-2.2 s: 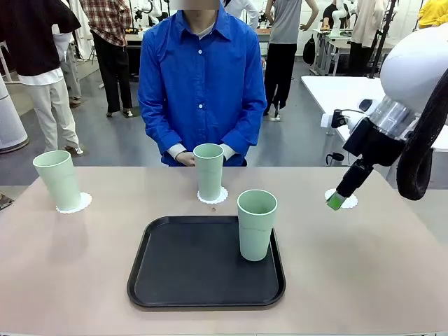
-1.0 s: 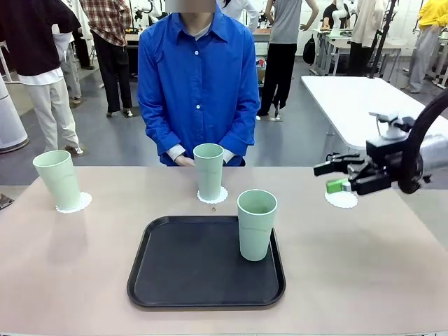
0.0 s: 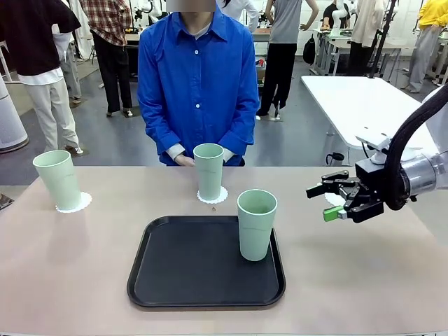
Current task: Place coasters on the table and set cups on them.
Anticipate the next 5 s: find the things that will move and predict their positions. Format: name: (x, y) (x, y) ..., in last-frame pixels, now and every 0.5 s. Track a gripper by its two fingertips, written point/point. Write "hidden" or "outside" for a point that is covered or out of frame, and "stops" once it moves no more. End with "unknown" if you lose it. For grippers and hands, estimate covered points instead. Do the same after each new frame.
robot's right gripper: (308, 195)/(323, 215) (304, 206)/(319, 231) (301, 209)/(312, 231) (301, 208)/(312, 231) (301, 208)/(312, 231) (301, 209)/(312, 231) (296, 216)/(307, 239) (286, 216)/(296, 239) (273, 215)/(283, 238) (266, 214)/(276, 237) (262, 213)/(272, 235)

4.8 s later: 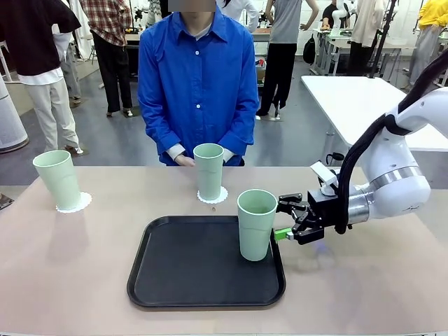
light green cup: (256, 225) (256, 225) (256, 225) (256, 224) (255, 224) (259, 190) (263, 157) (291, 131) (335, 109) (370, 93) (370, 93)
robot's right gripper: (264, 212)/(273, 235) (260, 216)/(270, 238) (252, 219)/(262, 241) (245, 226)/(253, 244) (245, 225)/(253, 245) (250, 193)/(258, 211) (251, 148)/(258, 166) (259, 148)/(265, 165) (344, 105)/(341, 114) (361, 99)/(356, 105) (363, 99)/(358, 106)

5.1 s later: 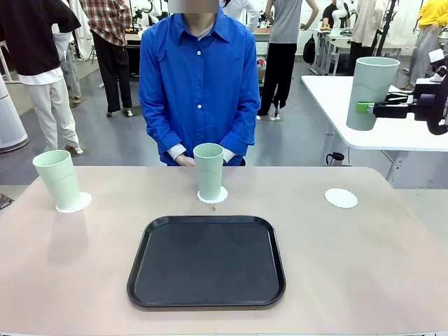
light green cup: (370, 93) (365, 121) (359, 144) (360, 159) (358, 162) (357, 165) (356, 169) (355, 172) (353, 174) (351, 175) (350, 176)
robot's right gripper: (363, 100)/(357, 106) (358, 126)/(354, 133) (351, 147)/(349, 156) (351, 164)/(352, 174) (351, 167)/(352, 177) (345, 167)/(347, 178) (343, 170)/(346, 183) (345, 174)/(348, 186) (345, 174)/(348, 186) (343, 176)/(346, 188) (340, 178)/(343, 190)

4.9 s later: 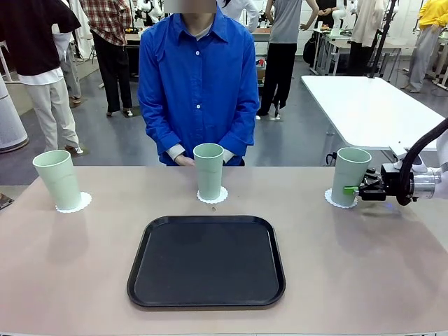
robot's right gripper: (340, 178)/(343, 190) (341, 178)/(345, 191) (341, 178)/(345, 192) (342, 177)/(346, 191) (343, 176)/(348, 190) (349, 176)/(354, 190) (351, 179)/(357, 193) (363, 179)/(370, 193) (380, 174)/(380, 185) (398, 167)/(392, 180) (403, 149)/(390, 167)

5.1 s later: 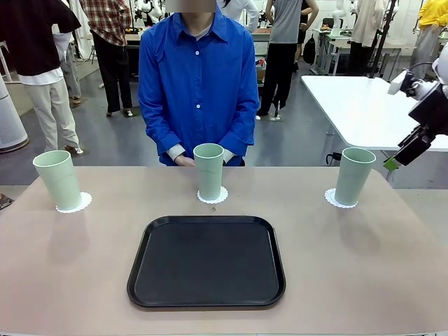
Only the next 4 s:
robot's right gripper: (403, 149)/(388, 167) (403, 149)/(388, 166) (401, 149)/(387, 166) (403, 150)/(388, 167) (440, 201)/(415, 202) (434, 190)/(420, 183) outside outside outside

